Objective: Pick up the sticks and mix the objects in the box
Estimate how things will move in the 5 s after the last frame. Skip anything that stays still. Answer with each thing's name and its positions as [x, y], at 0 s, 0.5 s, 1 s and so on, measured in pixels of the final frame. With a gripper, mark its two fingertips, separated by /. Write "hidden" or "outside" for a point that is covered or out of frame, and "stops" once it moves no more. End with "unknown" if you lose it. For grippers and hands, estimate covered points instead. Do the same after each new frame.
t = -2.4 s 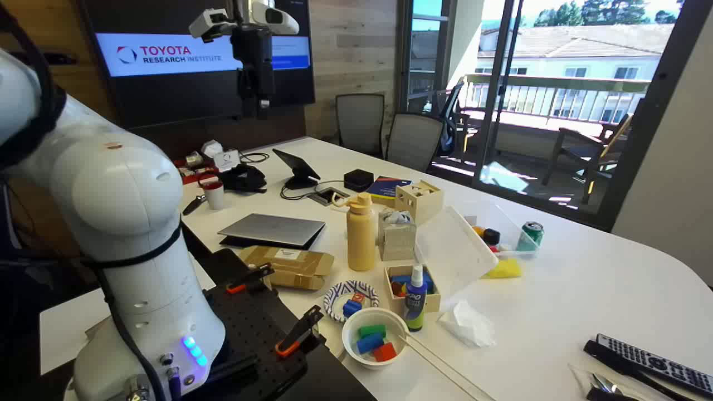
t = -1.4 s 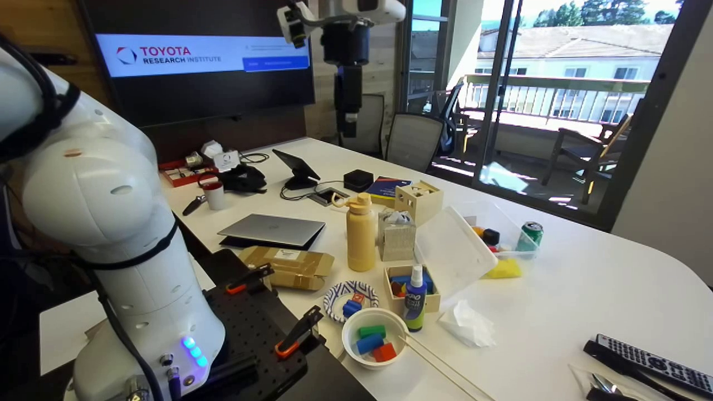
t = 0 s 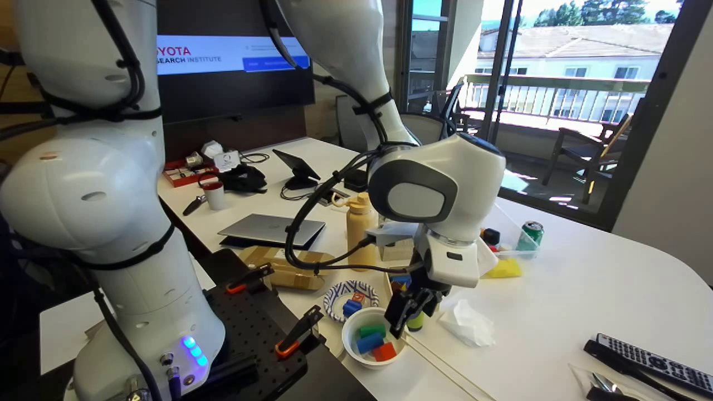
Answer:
wooden chopstick: [443, 372] [443, 372] [443, 372] [443, 372] [443, 372] [443, 372] [445, 372] [453, 374] [450, 380] [464, 382] [487, 350]
wooden chopstick: [452, 369] [452, 369] [452, 369] [452, 369] [452, 369] [452, 369] [453, 369] [456, 372] [452, 379] [465, 381] [487, 349]
gripper: [398, 334]/[427, 313] [412, 361]/[443, 344] [436, 392]/[465, 375] [450, 400]/[476, 381] outside/[477, 383] [452, 400]/[476, 382] [454, 398]/[475, 383] [461, 395]/[468, 390] [460, 400]/[462, 399] outside [499, 371]/[501, 369]

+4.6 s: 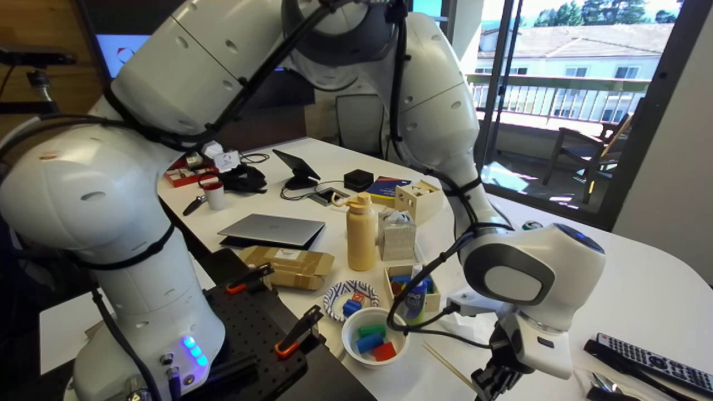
wooden chopstick: [468, 382] [491, 341] [505, 287] [493, 263] [481, 238] [470, 215] [460, 216] [451, 217] [449, 231] [447, 245] [444, 256]
wooden chopstick: [469, 381] [491, 340] [508, 291] [496, 265] [484, 240] [472, 216] [462, 217] [453, 218] [451, 232] [449, 246] [447, 258]
gripper: outside [503, 359]/[505, 357] [525, 304]/[527, 302] [511, 276]/[513, 275] [503, 231]/[505, 230] [485, 212]/[486, 212] [468, 213]/[469, 212] [466, 214]/[467, 213] [460, 221]/[461, 220] [458, 245]/[459, 245] [457, 258]/[458, 257]

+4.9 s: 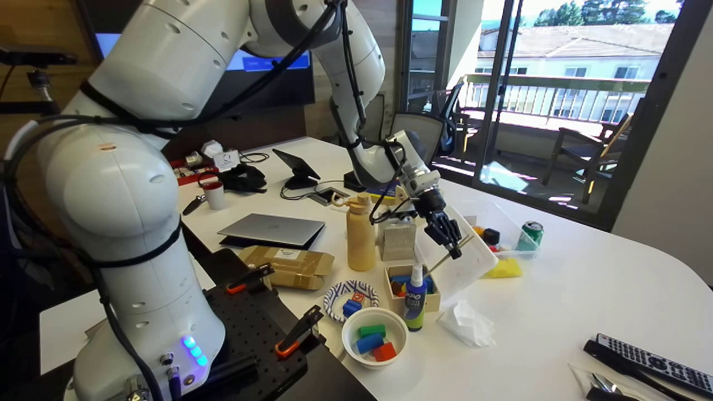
wooden chopstick: [444, 256] [444, 257] [442, 260] [440, 263] [436, 265] [430, 265] [427, 265] [426, 265] [423, 264] [423, 265] [431, 270]
wooden chopstick: [447, 257] [447, 259] [444, 262] [441, 265] [437, 267] [432, 267] [429, 267] [429, 267] [425, 267] [425, 269] [432, 273]
gripper: [457, 257]/[458, 256] [459, 257]/[460, 256] [455, 256]/[455, 255] [452, 262]/[453, 262] [453, 262]/[454, 262] [443, 264]/[444, 263] stops

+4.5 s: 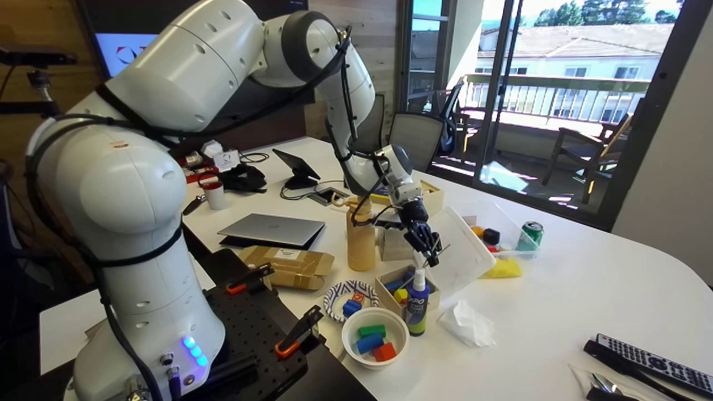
wooden chopstick: [422, 265] [431, 269] [439, 273] [450, 268] [463, 256] [484, 279] [510, 327] [506, 352] [470, 351] [446, 351] [436, 354]
wooden chopstick: [424, 268] [432, 273] [439, 278] [441, 282] [439, 286] stops
gripper: [434, 265]/[436, 265] [438, 265]/[440, 265] [451, 276]/[452, 275] [470, 271]/[472, 271] [479, 256]/[480, 255] [504, 260]/[505, 259] [551, 315]/[552, 314] [529, 379]/[529, 378] [490, 358]/[490, 357] [462, 366]/[461, 365] [451, 368]/[452, 365]

